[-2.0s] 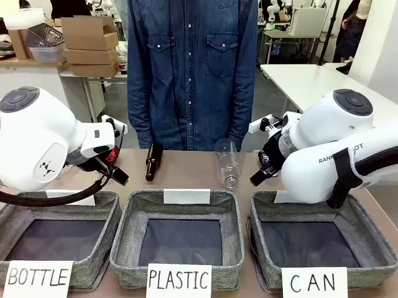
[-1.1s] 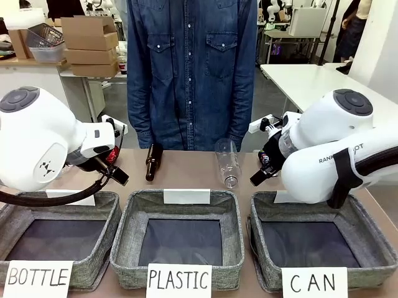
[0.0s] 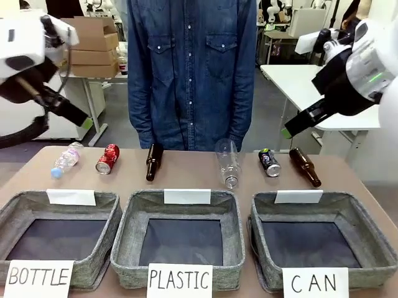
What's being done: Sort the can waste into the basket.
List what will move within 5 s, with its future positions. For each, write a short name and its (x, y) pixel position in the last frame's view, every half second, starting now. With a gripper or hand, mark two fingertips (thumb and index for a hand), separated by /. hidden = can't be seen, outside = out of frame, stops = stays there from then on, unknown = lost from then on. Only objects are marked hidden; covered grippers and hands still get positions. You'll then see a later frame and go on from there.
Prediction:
large clear plastic bottle: (228, 163) (228, 163) (228, 163) (228, 163) (212, 147) (155, 1) (150, 86) (164, 210) (169, 237) stops
hand on the right: outside outside outside (213, 141)/(236, 153) (199, 136)/(223, 146) outside (155, 121)/(179, 150) (160, 214)/(182, 231) (184, 143)/(187, 152) (205, 142)/(206, 150) (217, 159)/(221, 168)
robot's left gripper: (87, 124)/(59, 104) (85, 124)/(68, 117) (18, 82)/(34, 107) (7, 68)/(28, 99) stops
robot's right gripper: (316, 117)/(287, 131) (313, 124)/(292, 116) (366, 100)/(379, 56) (382, 95)/(397, 48) (381, 101)/(394, 55) (368, 118)/(363, 79) (356, 127)/(339, 98) (339, 132)/(318, 112) (357, 130)/(336, 106) (305, 147)/(281, 134) (297, 152)/(273, 143)

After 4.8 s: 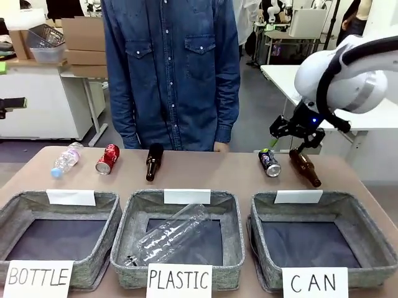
large clear plastic bottle: (169, 237) (169, 237) (169, 237) (169, 237) (169, 237) (169, 237) (169, 237) (176, 237) (186, 238) stops
small water bottle with blue cap: (67, 160) (67, 160) (74, 149) (87, 131) (96, 117) hidden (140, 215) (142, 226) (144, 240) stops
black drink can: (269, 163) (269, 163) (271, 162) (273, 162) (274, 162) (271, 162) (276, 152) (299, 166) (325, 195) (312, 215) (294, 242)
hand on the left: outside outside outside outside (110, 124)/(84, 123) outside (156, 207)/(129, 218) (153, 174)/(132, 185) (153, 131)/(143, 140) outside outside
hand on the right: (216, 158)/(219, 168) (219, 160)/(223, 169) outside outside outside outside (228, 155)/(230, 164) (227, 155)/(230, 164) (226, 155)/(229, 164) outside outside
robot's right gripper: (296, 153)/(272, 144) (297, 152)/(272, 149) (286, 150)/(263, 153) (280, 160)/(257, 161) (275, 163)/(261, 163) (273, 164)/(262, 164) (275, 159)/(265, 159) (305, 150)/(294, 151) (322, 194)/(311, 197) (328, 192)/(308, 196) (330, 191)/(307, 196)

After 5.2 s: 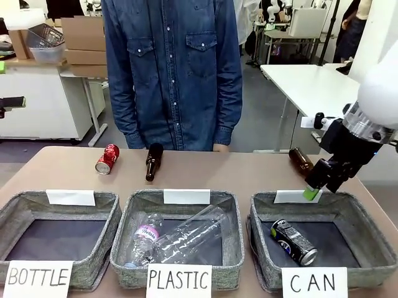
brown glass bottle: (304, 166) (304, 166) (304, 166) (210, 117) hidden hidden hidden hidden (52, 235) (56, 238) (62, 242)
hand on the left: outside outside outside outside (163, 144)/(155, 149) outside outside outside (60, 241)/(30, 237) (112, 171)/(96, 172) outside
hand on the right: outside (226, 135)/(225, 145) (294, 166)/(312, 168) (198, 112)/(210, 130) outside outside outside (229, 150)/(233, 157) (225, 149)/(228, 154) outside (216, 153)/(220, 161)
robot's left gripper: (5, 69)/(25, 100) (4, 69)/(25, 100) (5, 69)/(25, 100) (5, 69)/(25, 100) (5, 69)/(25, 100) (5, 69)/(25, 100) outside outside outside outside outside
robot's right gripper: (330, 190)/(307, 196) (322, 170)/(311, 154) (348, 144)/(366, 108) (338, 150)/(349, 114) (341, 149)/(353, 113) stops

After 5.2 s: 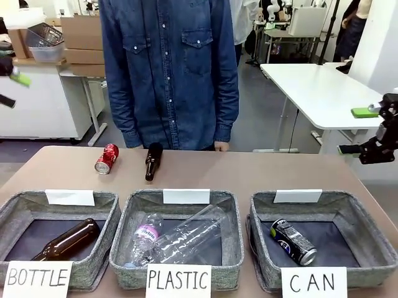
brown glass bottle: (154, 161) (154, 161) (154, 161) (154, 161) hidden hidden (52, 183) (42, 233) (45, 235) stops
hand on the left: outside outside (161, 137)/(150, 146) (164, 160)/(145, 163) outside outside (66, 184)/(30, 183) (101, 155)/(82, 159) outside outside outside
hand on the right: (216, 153)/(220, 161) (216, 153)/(220, 162) outside outside outside outside (223, 150)/(226, 156) (221, 153)/(224, 160) (217, 153)/(220, 161) stops
robot's left gripper: (30, 85)/(16, 104) (33, 95)/(15, 107) (67, 103)/(46, 111) (53, 105)/(33, 116) outside outside outside outside outside outside (90, 125)/(73, 132)

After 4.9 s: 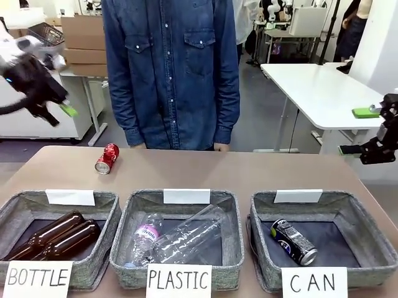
dented red soda can: (108, 159) (108, 159) (108, 159) (108, 159) (107, 159) (101, 157) (86, 149) (59, 146) (32, 148) (76, 140) (261, 122)
robot's left gripper: (76, 118)/(61, 126) (117, 142)/(97, 145) (116, 144)/(95, 148) (117, 159)/(96, 162) (112, 163)/(109, 163) (113, 162)/(104, 163) (104, 161)/(104, 161) (62, 157)/(62, 157) (46, 165)/(46, 165) (92, 152)/(92, 152) (273, 143)/(273, 143)
robot's right gripper: (341, 150)/(353, 115) (341, 150)/(353, 115) (341, 150)/(353, 115) (341, 150)/(353, 115) (341, 150)/(353, 115) (341, 150)/(353, 115) (341, 150)/(353, 115) (341, 150)/(353, 115) (341, 150)/(353, 115) (343, 150)/(355, 115) outside

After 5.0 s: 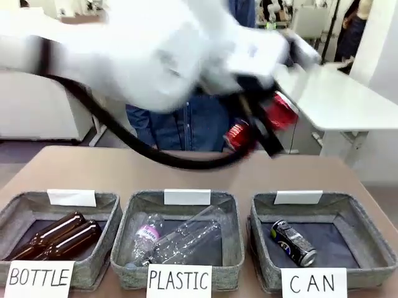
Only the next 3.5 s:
dented red soda can: (261, 122) (288, 164) (312, 198) (321, 207) (338, 236) stops
robot's left gripper: (273, 143)/(273, 143) (325, 215)/(325, 215) (320, 221)/(318, 199) (324, 223)/(321, 195) (322, 219)/(318, 191) (285, 178)/(276, 156) (155, 119)/(137, 119) (63, 116)/(70, 139)
robot's right gripper: outside outside outside outside outside outside (325, 139)/(322, 107) (287, 127)/(287, 93)

